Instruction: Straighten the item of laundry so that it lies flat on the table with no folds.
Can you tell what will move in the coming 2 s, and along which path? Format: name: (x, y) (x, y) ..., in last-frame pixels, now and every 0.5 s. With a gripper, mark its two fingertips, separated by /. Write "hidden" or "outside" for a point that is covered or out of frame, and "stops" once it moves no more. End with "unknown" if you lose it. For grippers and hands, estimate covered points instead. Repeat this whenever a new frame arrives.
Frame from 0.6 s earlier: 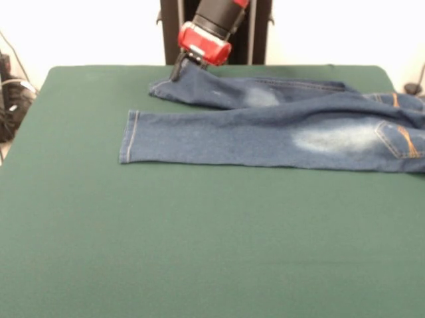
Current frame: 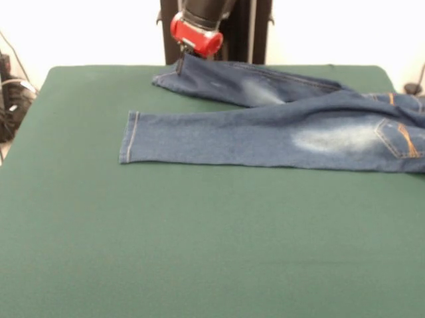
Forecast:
gripper: (182, 75)/(182, 75) (189, 63)/(189, 63) (207, 60)/(207, 60) (216, 68)/(216, 68) (212, 66)/(212, 66)

